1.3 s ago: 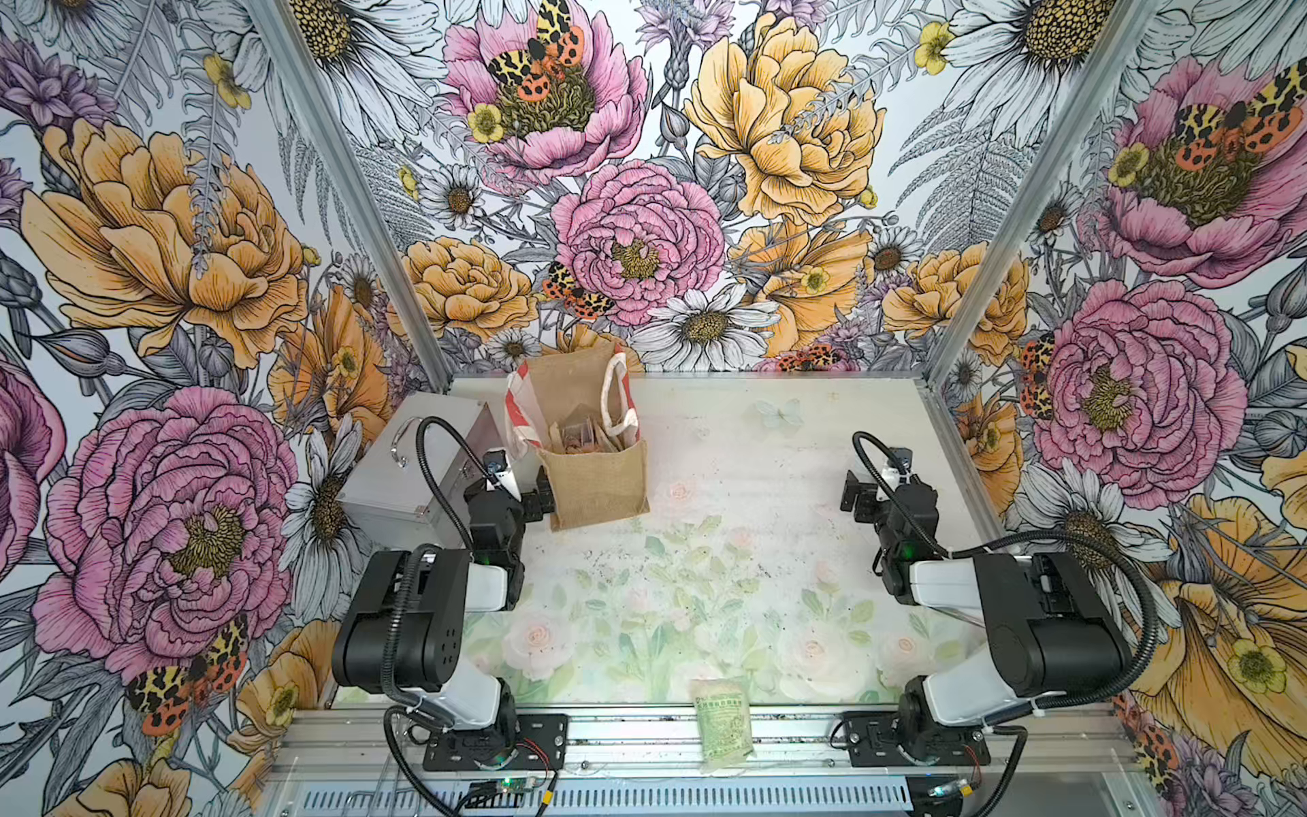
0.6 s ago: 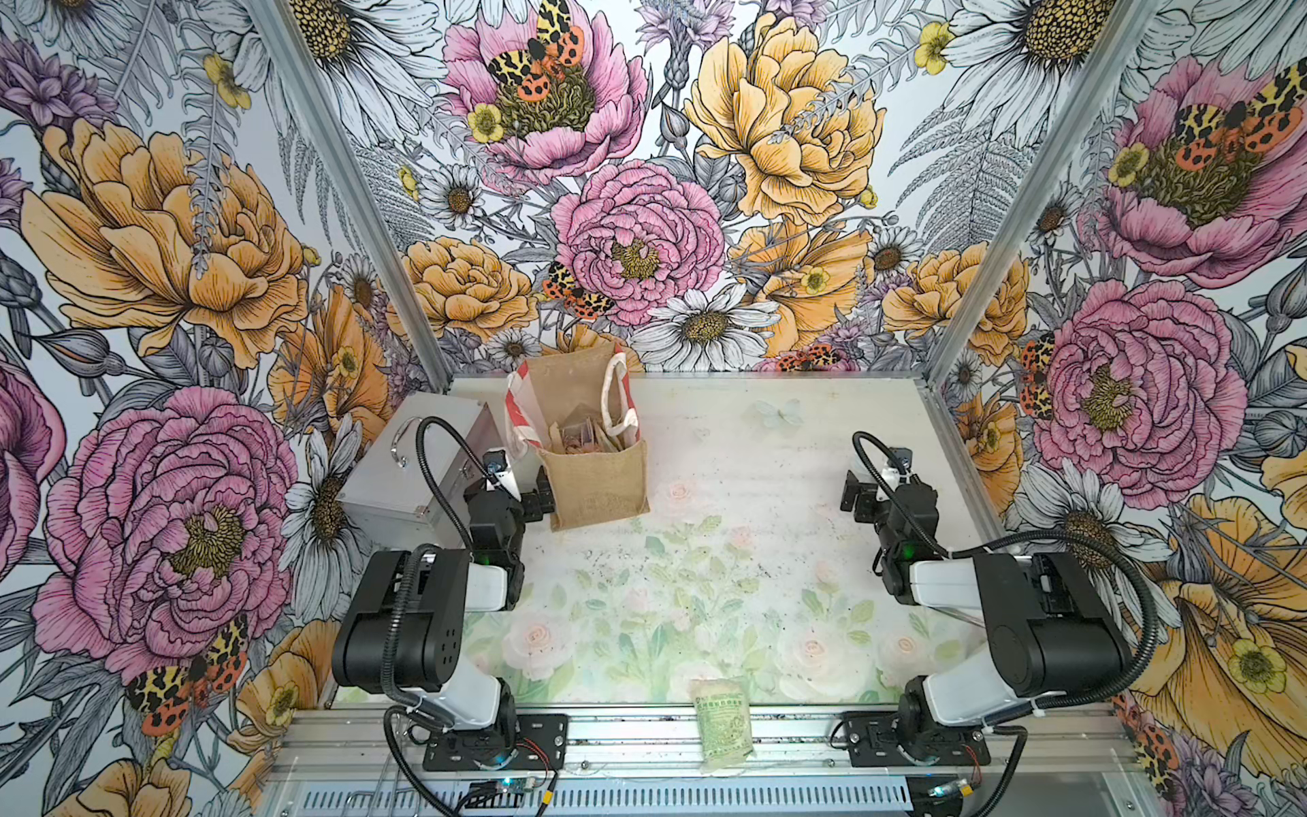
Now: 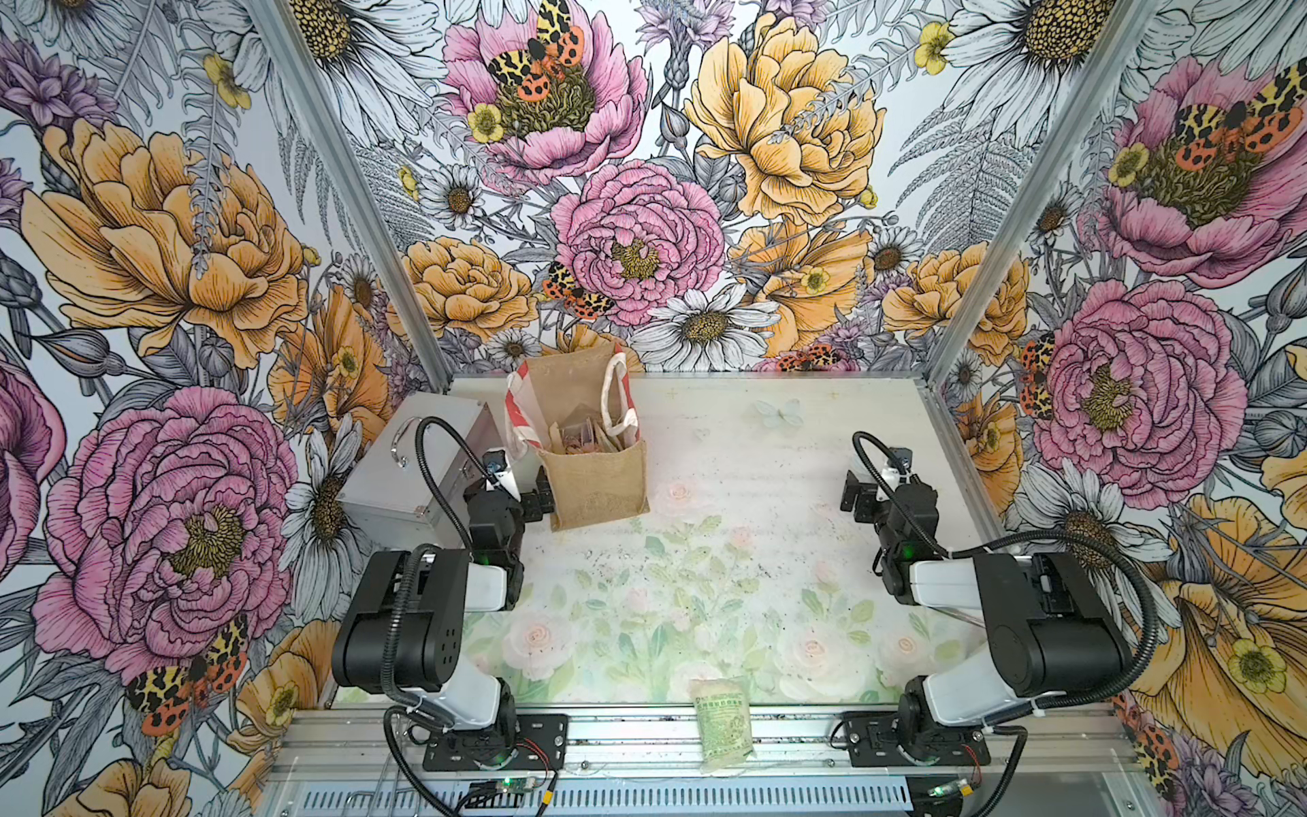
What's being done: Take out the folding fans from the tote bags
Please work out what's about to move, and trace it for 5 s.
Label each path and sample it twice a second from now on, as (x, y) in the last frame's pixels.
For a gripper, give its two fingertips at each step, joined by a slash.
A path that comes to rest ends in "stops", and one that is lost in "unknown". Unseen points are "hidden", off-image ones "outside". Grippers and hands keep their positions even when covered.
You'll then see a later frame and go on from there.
burlap tote bag with red trim: (582, 439) (582, 439) (582, 439) (582, 439) (582, 439) (582, 439) (595, 433) (630, 378) (681, 400) (683, 422) (682, 423)
pink folding fan: hidden hidden hidden hidden hidden hidden hidden hidden (688, 402) (688, 427) (688, 430)
robot's left gripper: (491, 476)/(542, 471) (493, 474)/(545, 470) (470, 460)/(526, 443) (464, 412)/(514, 383) (500, 437)/(542, 407) (515, 421)/(544, 399) (541, 391)/(542, 390) (613, 322)/(614, 322) (672, 322)/(673, 323) (705, 355)/(706, 356) (709, 350)/(710, 350)
robot's right gripper: (850, 474)/(902, 478) (850, 474)/(902, 478) (846, 433)/(899, 435) (822, 429)/(865, 436) (818, 440)/(860, 450) (816, 451)/(857, 460) (810, 465)/(845, 474) (807, 467)/(840, 477) (805, 466)/(832, 471) (775, 476)/(795, 468) (710, 482)/(719, 476)

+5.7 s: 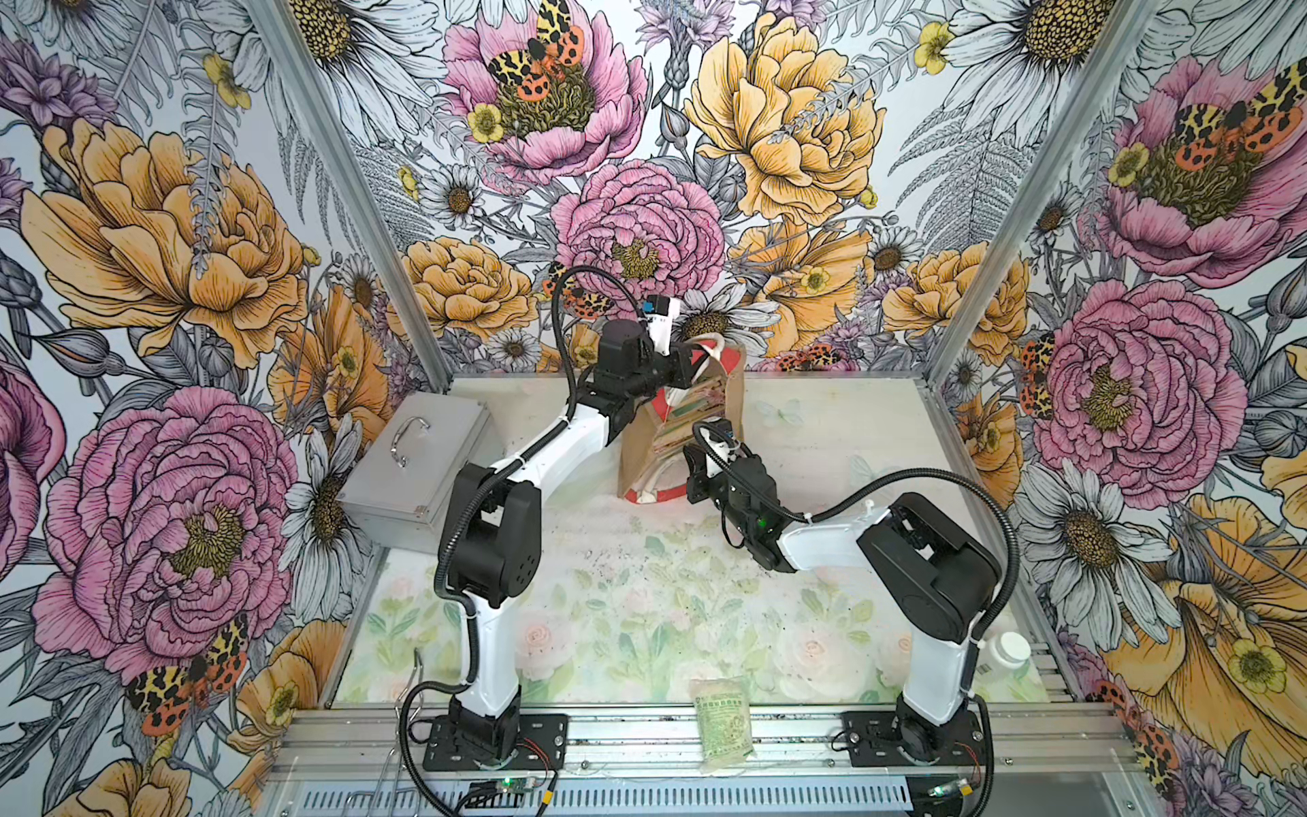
burlap tote bag with red trim: (682, 423) (690, 404) (692, 408) (691, 409) (689, 410) (692, 411) (697, 412) (698, 413) (702, 414) stops
robot's right gripper: (685, 448)/(689, 447) (735, 439)/(738, 439) (730, 455)/(735, 456) (684, 446)/(689, 447) (676, 453)/(679, 454) (676, 459)/(679, 461) (685, 466)/(690, 469) (685, 469)/(700, 475) (684, 470)/(703, 476) (693, 473)/(706, 477) (700, 476)/(708, 478)

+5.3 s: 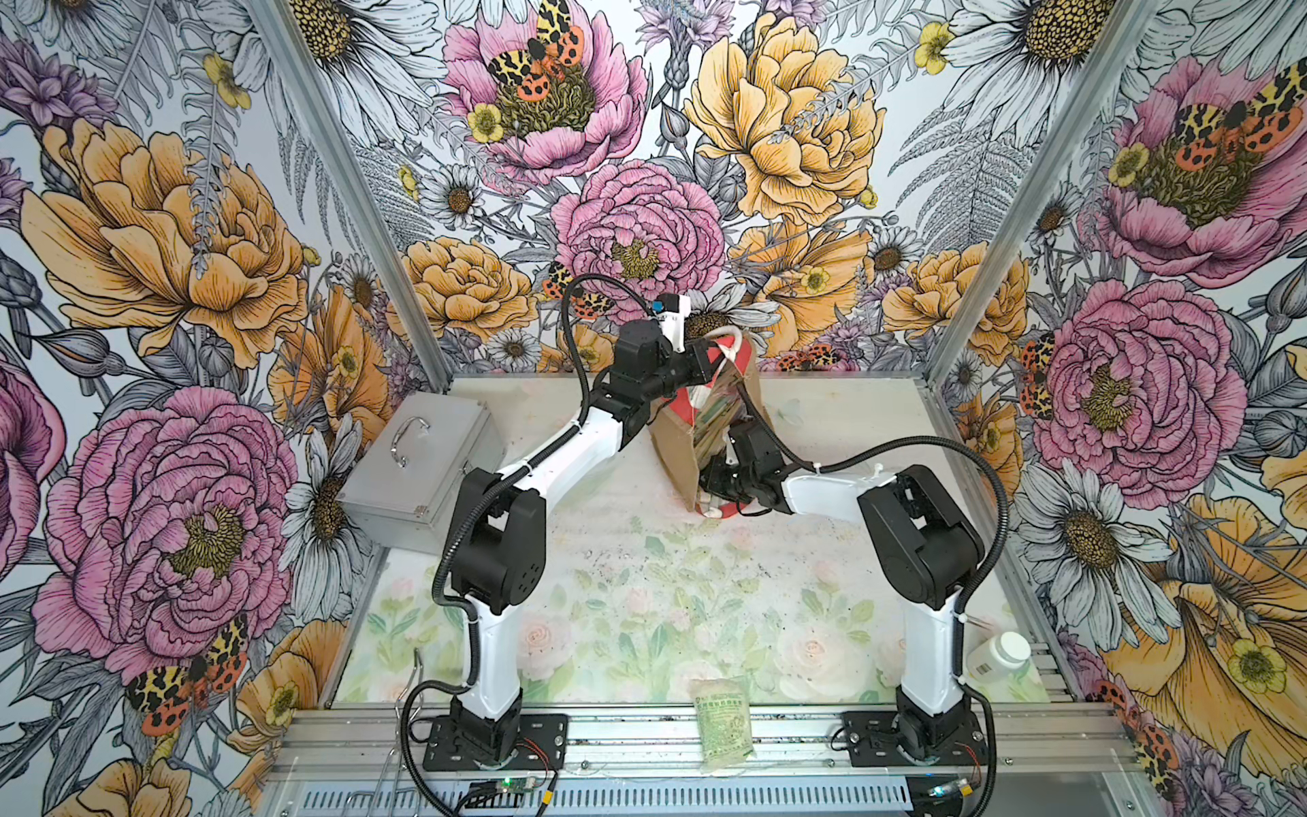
pink folding fan: (711, 443) (711, 456) (712, 469) (713, 474) (713, 478) (709, 480) (709, 483) (709, 487) (710, 499) (716, 519) (710, 529)
robot's left gripper: (727, 346)/(728, 346) (733, 365)/(734, 365) (725, 359)/(726, 359) (725, 359)/(726, 359) (725, 358)/(726, 358) (725, 355)/(726, 355) (724, 356)/(725, 356) (725, 356)/(725, 355) (720, 356)/(721, 356) (714, 354)/(715, 354) (690, 348)/(691, 347)
robot's right gripper: (697, 479)/(704, 482) (696, 482)/(703, 485) (708, 490)/(709, 490) (713, 516)/(718, 516) (696, 512)/(709, 512) (692, 514)/(709, 513) (691, 521)/(706, 519) (694, 524)/(701, 523) (697, 530)/(705, 529) (715, 546)/(722, 545) (756, 560)/(757, 560)

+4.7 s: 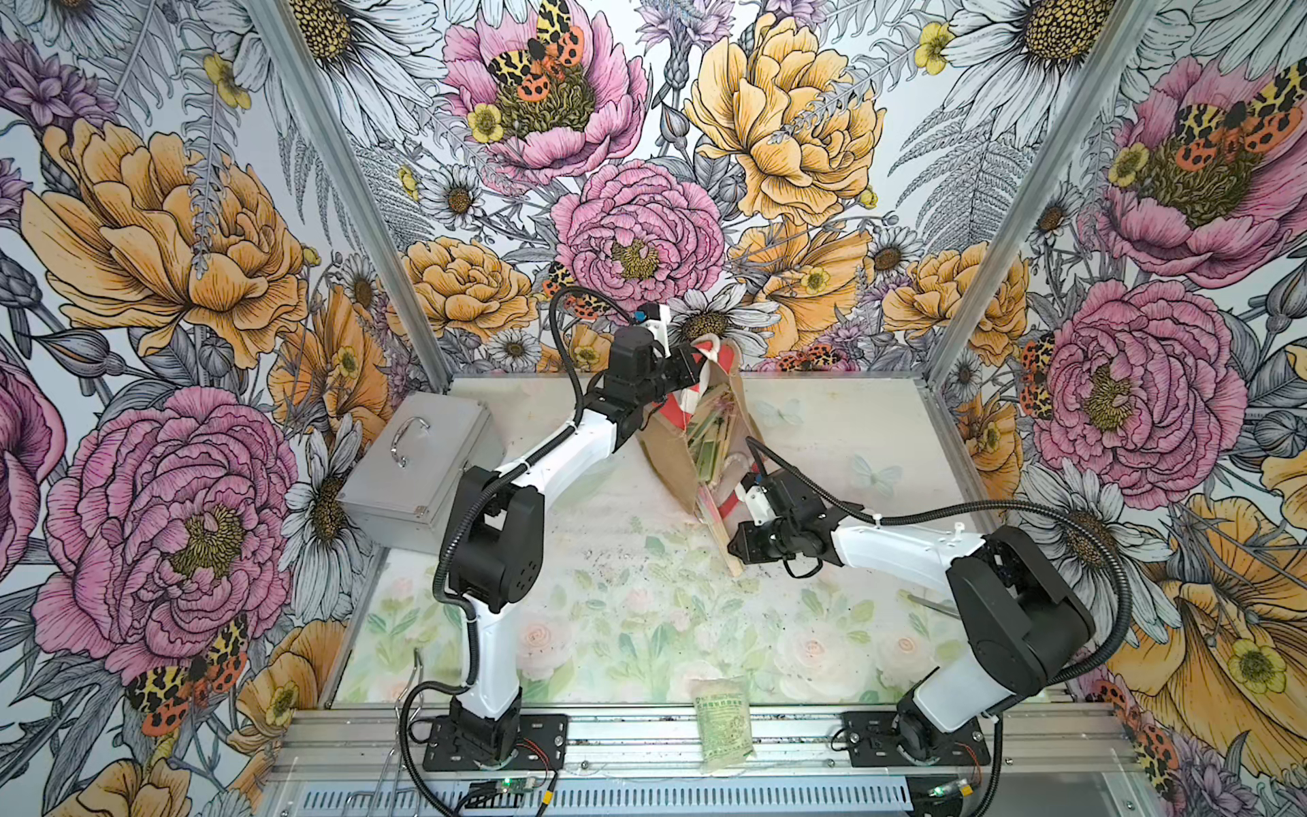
pink folding fan: (719, 529) (709, 529) (709, 529) (708, 529) (706, 529) (702, 529) (737, 490) (801, 460) (865, 431) (880, 451) (880, 451)
robot's right gripper: (730, 550)/(736, 549) (754, 557)/(757, 557) (712, 528)/(729, 521) (696, 542)/(719, 530) (712, 540)/(719, 536) (713, 553)/(716, 552) (747, 535)/(749, 534) (830, 457)/(833, 458) (863, 435)/(866, 436) (865, 458)/(881, 467) (846, 425)/(865, 434)

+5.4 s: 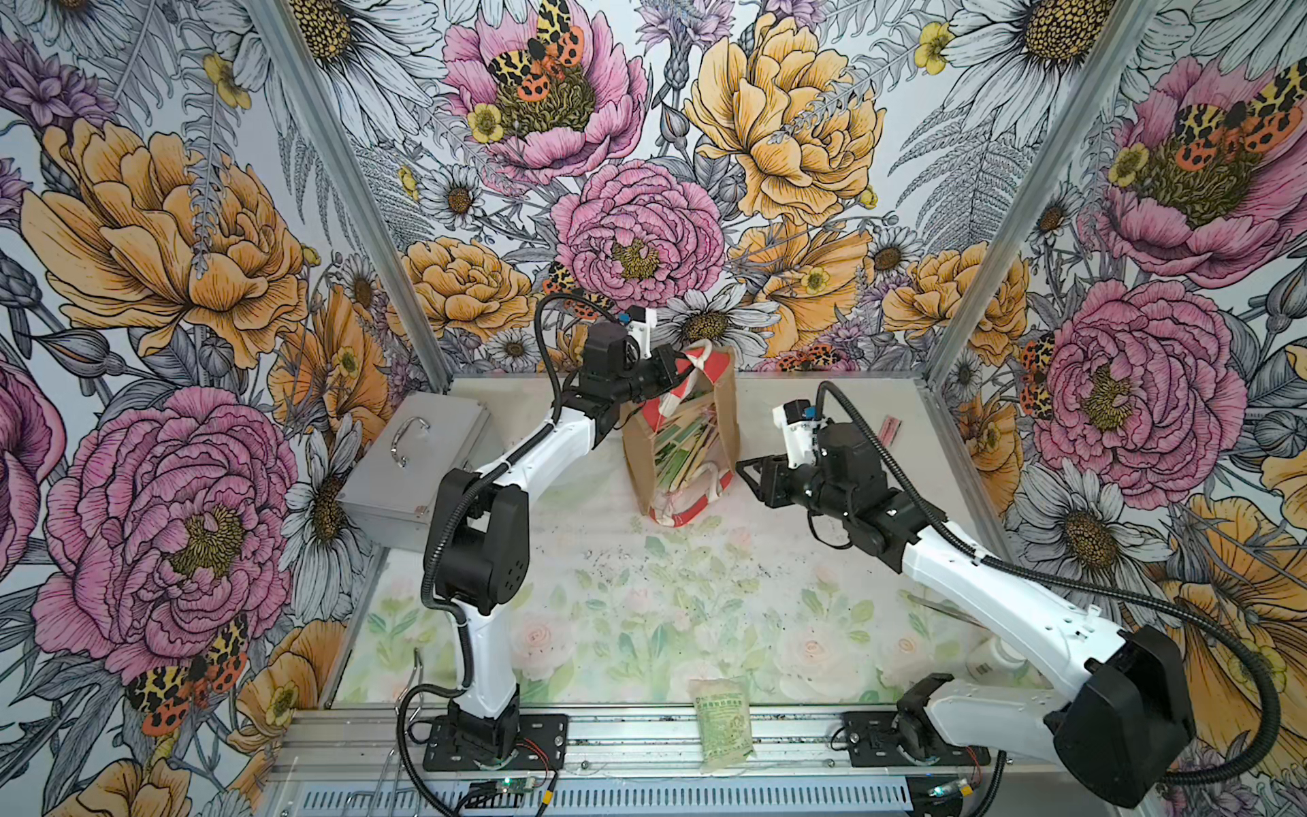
green folding fan: (686, 447) (684, 451) (689, 453) (690, 453) (690, 453) (692, 453) (696, 449) (709, 453) (732, 491) (779, 468) (861, 329)
purple folding fan: hidden hidden hidden hidden hidden hidden hidden hidden (727, 519) (752, 540) (863, 508)
robot's left gripper: (698, 361)/(699, 361) (710, 361)/(710, 360) (715, 370)/(715, 369) stops
robot's right gripper: (738, 466)/(754, 464) (684, 477)/(699, 475) (699, 458)/(712, 460) (691, 456)/(701, 460) (692, 460)/(701, 464) (695, 467)/(703, 470) (695, 471)/(698, 472) (706, 473)/(709, 474) (738, 533)/(741, 533) (783, 506)/(785, 506) (844, 372)/(847, 372)

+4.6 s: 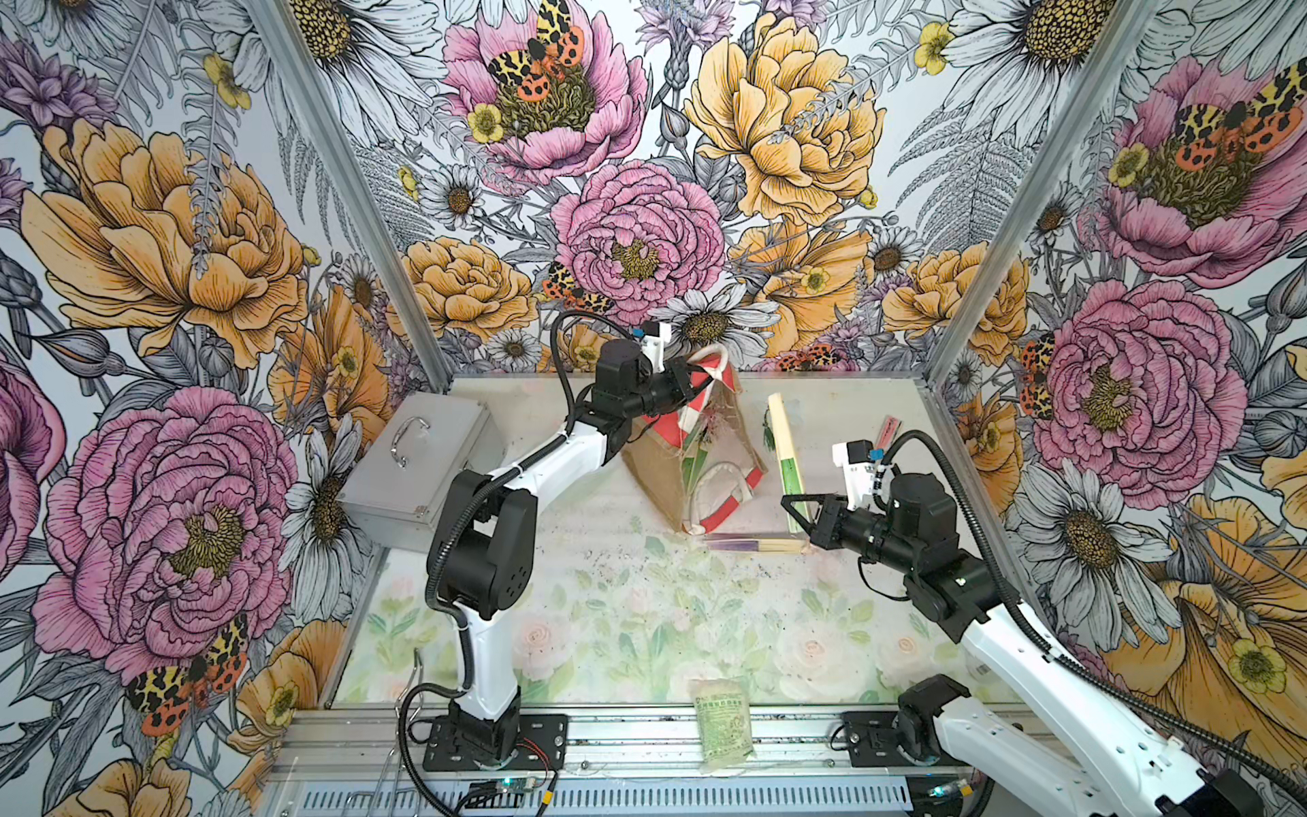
green folding fan: (786, 464) (872, 308) (915, 305) (902, 379) (897, 422) (892, 465) (890, 476) stops
purple folding fan: (756, 543) (880, 502) (855, 435) (871, 452) (850, 454) (829, 457) stops
robot's right gripper: (783, 501)/(786, 501) (855, 355)/(858, 355) (894, 343)/(897, 346) (884, 404)/(887, 407) (874, 467)/(877, 470) (873, 454)/(894, 470) (801, 462)/(826, 459) (709, 489)/(730, 480) (685, 476)/(703, 473) (673, 466)/(687, 469) (670, 469)/(681, 472)

